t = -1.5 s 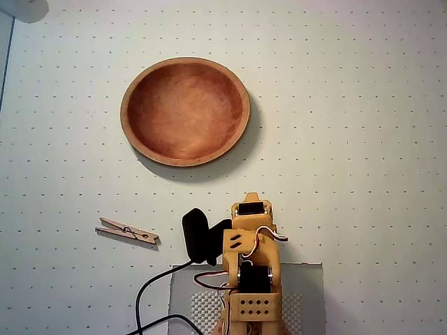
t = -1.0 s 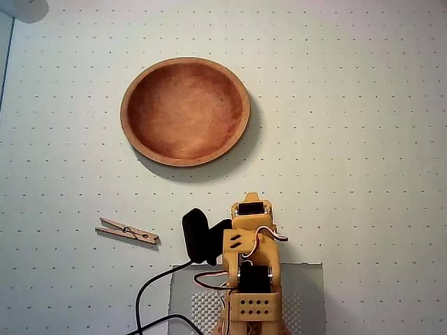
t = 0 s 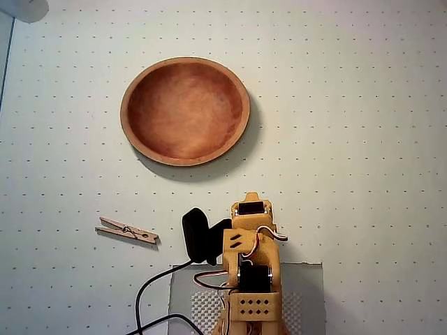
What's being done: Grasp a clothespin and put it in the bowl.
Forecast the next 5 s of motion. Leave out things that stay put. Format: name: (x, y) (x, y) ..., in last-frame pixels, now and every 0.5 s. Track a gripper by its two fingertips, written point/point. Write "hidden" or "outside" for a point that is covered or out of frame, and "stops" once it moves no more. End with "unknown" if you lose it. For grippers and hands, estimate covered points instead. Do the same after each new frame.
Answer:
gripper: (252, 197)/(252, 196) (248, 179)/(248, 179) (243, 127)/(243, 127) (240, 140)/(239, 140) (226, 177)/(226, 177) (203, 195)/(203, 195) (180, 228)/(180, 228) (164, 242)/(164, 242) (156, 210)/(155, 211) (151, 192)/(151, 192) (134, 191)/(134, 191)

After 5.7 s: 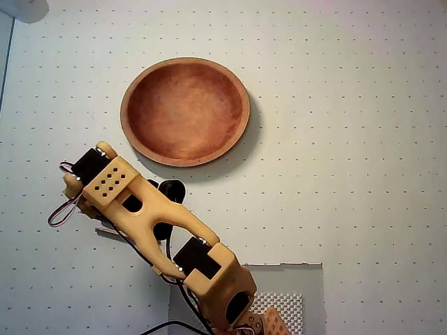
gripper: (130, 210)/(129, 210) (126, 215)/(126, 216) (126, 216)/(106, 241) (131, 221)/(108, 255) (143, 227)/(120, 259) (151, 213)/(127, 244) (151, 214)/(127, 244) (145, 210)/(122, 239) (137, 218)/(116, 249) (136, 219)/(115, 251) (140, 223)/(119, 255)

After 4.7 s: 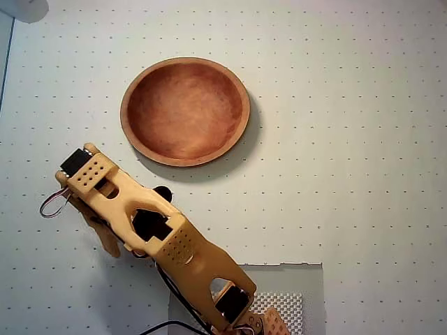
wooden clothespin: hidden hidden hidden hidden hidden (129, 143) (154, 103) hidden hidden hidden hidden
gripper: (140, 223)/(119, 254) (140, 224)/(121, 253) (139, 224)/(134, 231) (142, 229)/(137, 236) (137, 194)/(130, 201) (137, 152)/(129, 158) (167, 97)/(158, 101) (193, 95)/(184, 98) (191, 106)/(182, 109) (184, 103)/(176, 106) (182, 113)/(174, 115)

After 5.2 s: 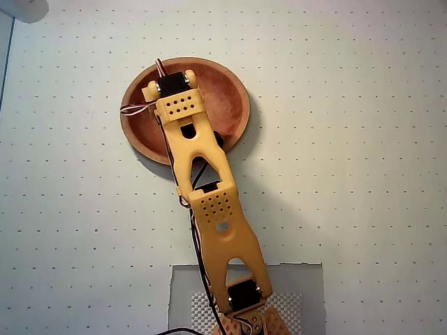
gripper: (183, 117)/(175, 120) (183, 119)/(175, 122) (185, 121)/(171, 126) (187, 129)/(172, 134) (183, 110)/(183, 110) (188, 83)/(188, 83) (226, 59)/(226, 59) (278, 57)/(278, 57) (265, 77)/(265, 77) (260, 126)/(260, 126) (258, 166)/(258, 166)

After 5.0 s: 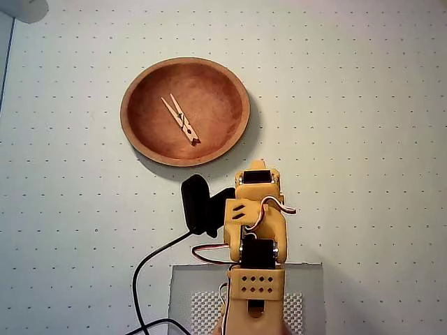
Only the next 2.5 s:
gripper: (258, 166)/(258, 166) (256, 189)/(256, 189) (249, 196)/(249, 196) stops

